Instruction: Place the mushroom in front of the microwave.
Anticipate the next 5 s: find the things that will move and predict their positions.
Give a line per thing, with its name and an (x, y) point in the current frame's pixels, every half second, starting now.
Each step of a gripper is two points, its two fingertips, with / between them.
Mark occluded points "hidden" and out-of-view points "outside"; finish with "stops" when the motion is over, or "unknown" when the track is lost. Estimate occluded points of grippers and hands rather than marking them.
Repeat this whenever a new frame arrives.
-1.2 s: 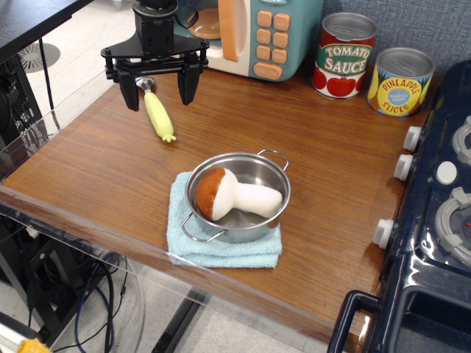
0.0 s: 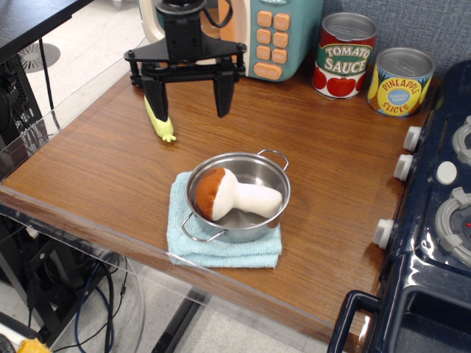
plush mushroom with brown cap: (235, 196) (235, 197) (235, 197) (234, 184) (233, 161) (231, 139) (239, 95) (234, 79) (222, 88) (219, 94) (215, 96)
black robot gripper: (163, 121)/(223, 116) (176, 150)/(234, 150) (189, 179)/(246, 184) (195, 178)/(246, 184) (196, 157)/(238, 160) (197, 135)/(230, 137) (209, 95)/(238, 95) (208, 79)/(234, 79) (196, 87)/(224, 88) (184, 94)/(224, 96) (171, 89)/(219, 90)

